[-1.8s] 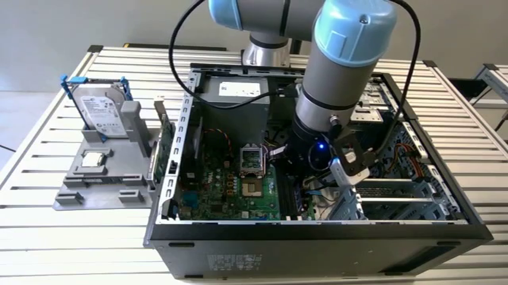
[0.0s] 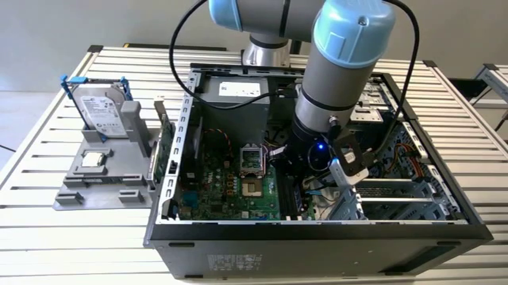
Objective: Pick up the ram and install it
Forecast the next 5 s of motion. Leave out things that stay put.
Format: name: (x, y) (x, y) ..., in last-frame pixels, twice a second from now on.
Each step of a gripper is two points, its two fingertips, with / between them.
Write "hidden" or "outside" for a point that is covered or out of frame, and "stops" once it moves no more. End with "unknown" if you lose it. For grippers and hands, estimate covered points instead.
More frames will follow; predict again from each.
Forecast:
gripper: (296, 183)/(296, 183) (296, 183)/(296, 183) (296, 183)/(296, 183) (295, 184)/(295, 184) (295, 184)/(295, 184) (318, 181)/(275, 180) (319, 178)/(275, 178) (321, 174)/(276, 173) (316, 174)/(281, 173) (297, 177)/(297, 177) (297, 177)/(297, 177)

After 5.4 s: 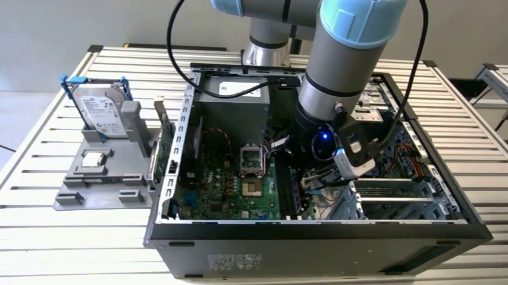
gripper: (297, 177)/(297, 177) (297, 176)/(297, 176) (299, 173)/(299, 173) (300, 170)/(300, 170) stops

